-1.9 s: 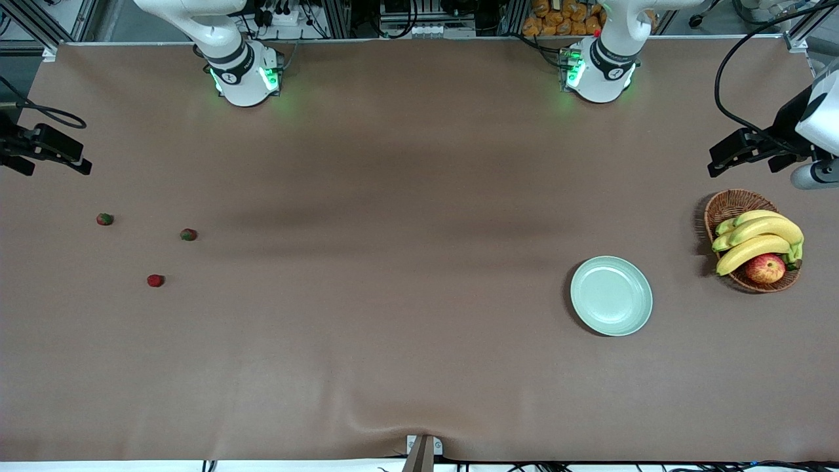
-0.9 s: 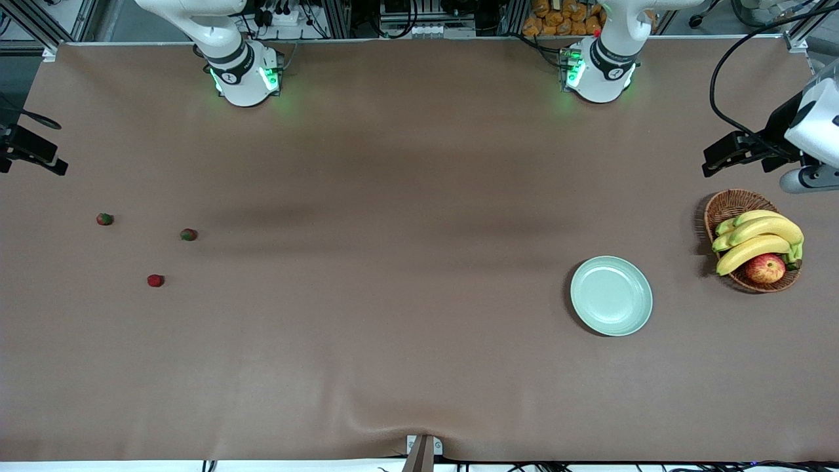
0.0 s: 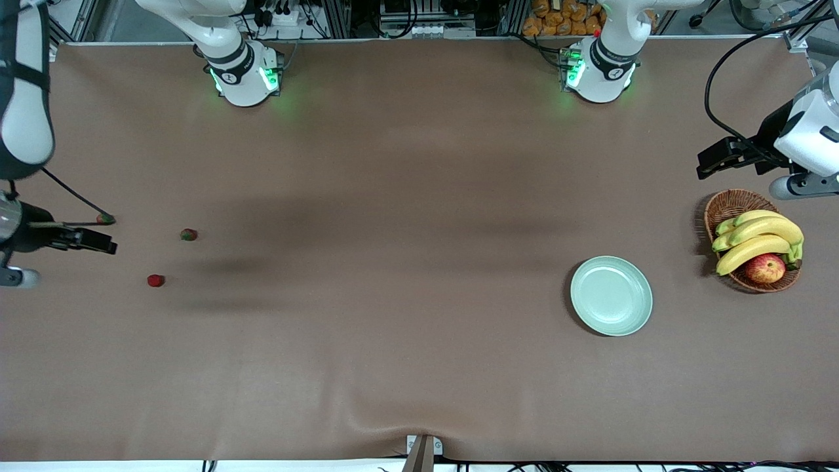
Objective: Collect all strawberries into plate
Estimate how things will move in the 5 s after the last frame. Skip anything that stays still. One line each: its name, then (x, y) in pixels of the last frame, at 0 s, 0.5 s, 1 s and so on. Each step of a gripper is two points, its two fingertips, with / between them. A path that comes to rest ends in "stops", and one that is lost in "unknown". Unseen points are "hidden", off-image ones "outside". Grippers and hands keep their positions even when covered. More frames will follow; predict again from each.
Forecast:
robot's left gripper: (701, 175)/(754, 170) (700, 176)/(753, 171) (697, 182)/(750, 177) (692, 192)/(743, 187) (688, 192)/(740, 187) (684, 192)/(736, 188) (684, 192)/(736, 188) (683, 192)/(735, 188) (684, 199)/(718, 197) (674, 205)/(711, 203) (666, 209)/(715, 206)
robot's right gripper: (71, 246)/(115, 249) (117, 237)/(154, 240) (150, 232)/(184, 235) (171, 230)/(202, 232) (171, 230)/(203, 232) (171, 230)/(203, 232) (171, 230)/(203, 231) (170, 230)/(202, 231) (159, 229)/(193, 229) (165, 232)/(198, 231) (173, 232)/(201, 231)

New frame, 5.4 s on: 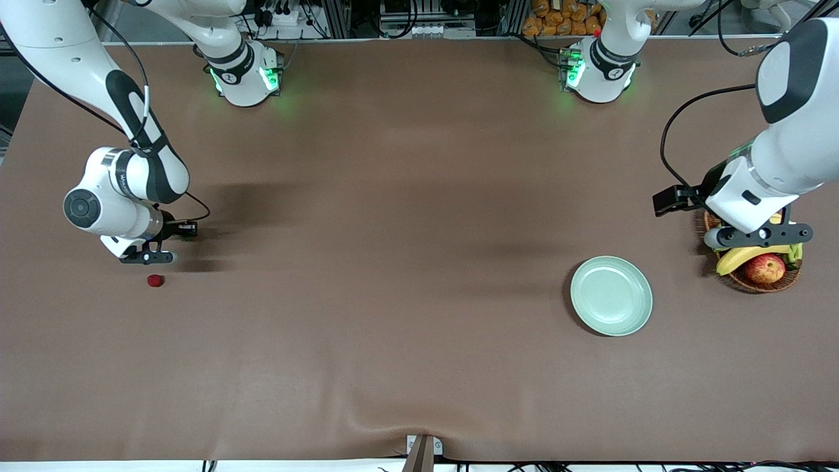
robot's left gripper: (658, 212)/(708, 209) (629, 236)/(675, 230) (622, 247)/(667, 241) (621, 250)/(666, 245) (616, 255)/(661, 249) (598, 258)/(642, 252) (599, 260)/(643, 252) (546, 260)/(587, 249) (505, 262)/(542, 247) (457, 257)/(489, 239) (451, 259)/(477, 243)
robot's right gripper: (183, 232)/(194, 232) (177, 261)/(189, 259) (199, 262)/(214, 258) (293, 276)/(306, 270) (380, 263)/(392, 259) (444, 242)/(455, 241) (460, 235)/(471, 235) (446, 240)/(479, 241) (387, 258)/(425, 259) (271, 284)/(311, 288) (167, 295)/(208, 300)

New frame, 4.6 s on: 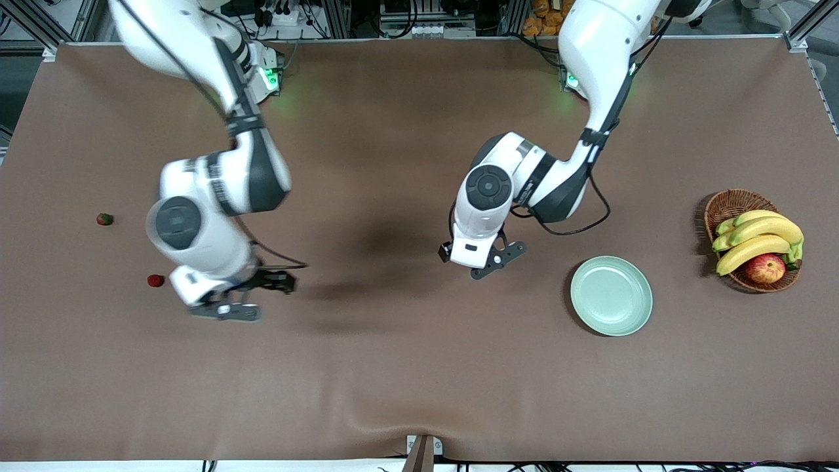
bright red strawberry: (156, 281) hidden (156, 281) (156, 281) hidden hidden hidden (152, 298) (202, 314) (287, 307) (364, 288)
robot's left gripper: (453, 256)/(484, 238) (454, 260)/(478, 245) (459, 259)/(478, 247) (460, 257)/(476, 246) (461, 256)/(471, 249) (485, 269)/(494, 261) (586, 291)/(597, 283) (621, 290)/(633, 285) (638, 303)/(673, 290) (664, 284)/(706, 272) (656, 265)/(700, 254)
robot's right gripper: (242, 286)/(283, 290) (149, 297)/(190, 301) (94, 298)/(134, 299) (118, 293)/(154, 294) (138, 280)/(171, 279) (138, 281)/(170, 280) (151, 278)/(164, 277) (149, 288)/(160, 287) (203, 314)/(215, 310) (284, 309)/(294, 304) (358, 291)/(369, 288)

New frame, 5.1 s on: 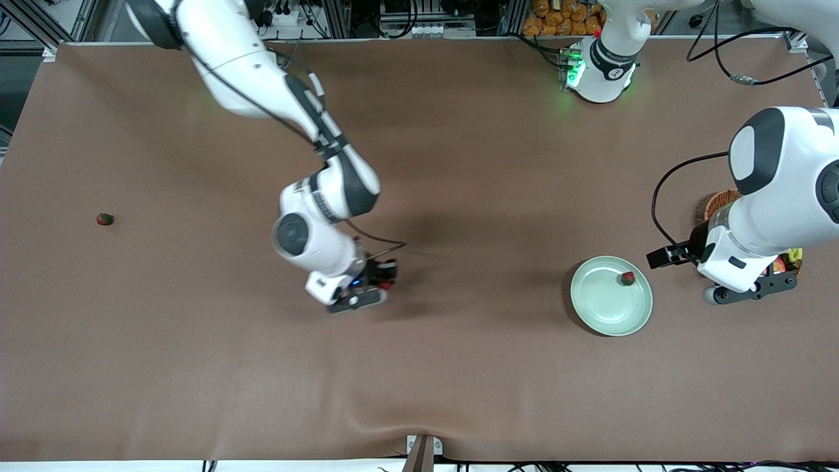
bright red strawberry: (385, 283) hidden hidden hidden (450, 273) hidden hidden hidden hidden hidden hidden
robot's left gripper: (654, 264)/(698, 253) (652, 262)/(696, 251) (606, 257)/(649, 246) (515, 266)/(553, 254) (457, 281)/(489, 264) (438, 278)/(463, 264) (446, 275)/(455, 270) (483, 285)/(495, 280) (591, 290)/(604, 288) (601, 294)/(617, 291) (606, 303)/(643, 297)
robot's right gripper: (381, 283)/(392, 280) (439, 268)/(450, 266) (435, 273)/(466, 268) (378, 307)/(412, 303) (295, 315)/(331, 315) (219, 298)/(256, 303) (164, 276)/(199, 285) (117, 256)/(150, 267) (72, 233)/(103, 242) (71, 220)/(99, 229) (80, 217)/(107, 226)

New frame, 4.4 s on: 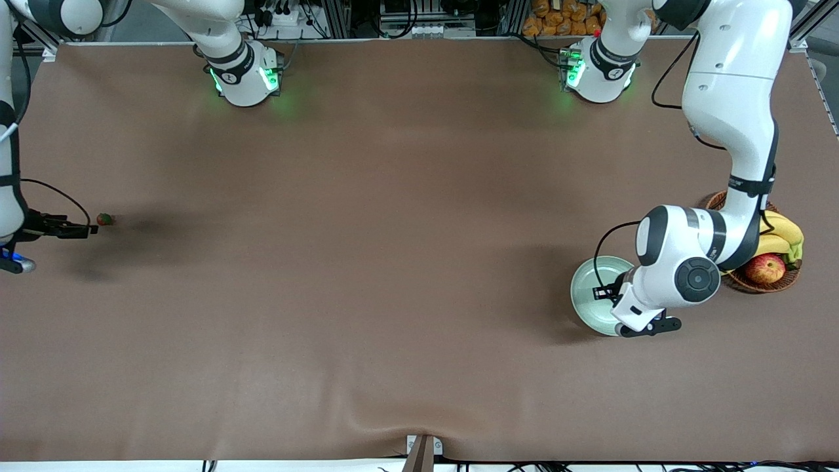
strawberry with green top: (105, 219) (105, 219) (105, 219) (105, 219) (128, 242) (152, 267) (170, 286) hidden hidden hidden (448, 285)
robot's left gripper: (603, 293)/(615, 291) (605, 302)/(641, 296) (611, 297)/(653, 291) (636, 274)/(682, 267) (652, 241)/(701, 233) (657, 233)/(707, 225) (661, 233)/(711, 225) (662, 234)/(712, 225) (654, 239)/(701, 230) (645, 240)/(691, 232) (597, 260)/(643, 256)
robot's right gripper: (67, 219)/(95, 229) (80, 217)/(107, 226) (85, 215)/(112, 224) (89, 214)/(115, 223) (99, 216)/(108, 218) (112, 251)/(122, 250) (187, 291)/(197, 285) (301, 305)/(312, 298) (409, 287)/(420, 283) (433, 282)/(456, 275) (361, 304)/(398, 299)

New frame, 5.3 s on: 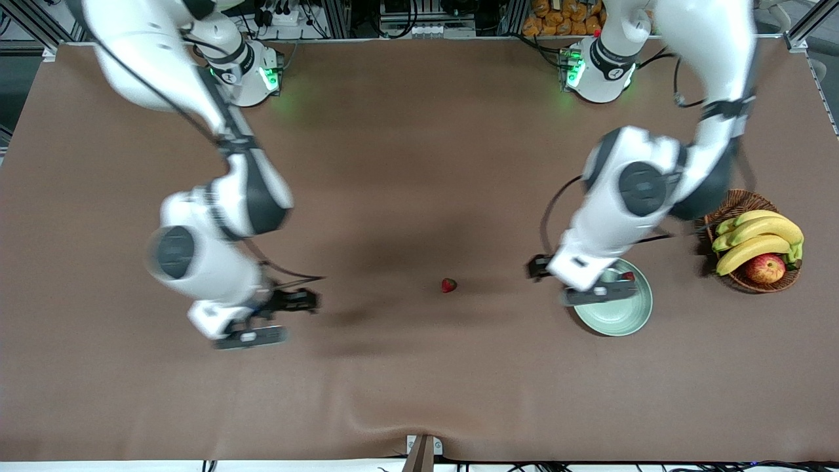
strawberry with green top: (448, 285) (448, 285) (448, 285) (469, 294) (490, 304) hidden hidden (615, 303) (602, 309) (594, 313) (593, 314)
robot's left gripper: (538, 278)/(579, 273) (451, 283)/(482, 275) (439, 286)/(462, 279) (442, 283)/(453, 280) (465, 303)/(477, 299) (564, 303)/(576, 296) (628, 291)/(639, 285) (624, 311)/(645, 298) (644, 321)/(678, 303) (684, 309)/(725, 298) (728, 260)/(777, 249)
robot's right gripper: (273, 315)/(313, 310) (162, 300)/(205, 295) (48, 232)/(97, 227) (45, 181)/(92, 178) (42, 174)/(93, 175) (39, 176)/(90, 176) stops

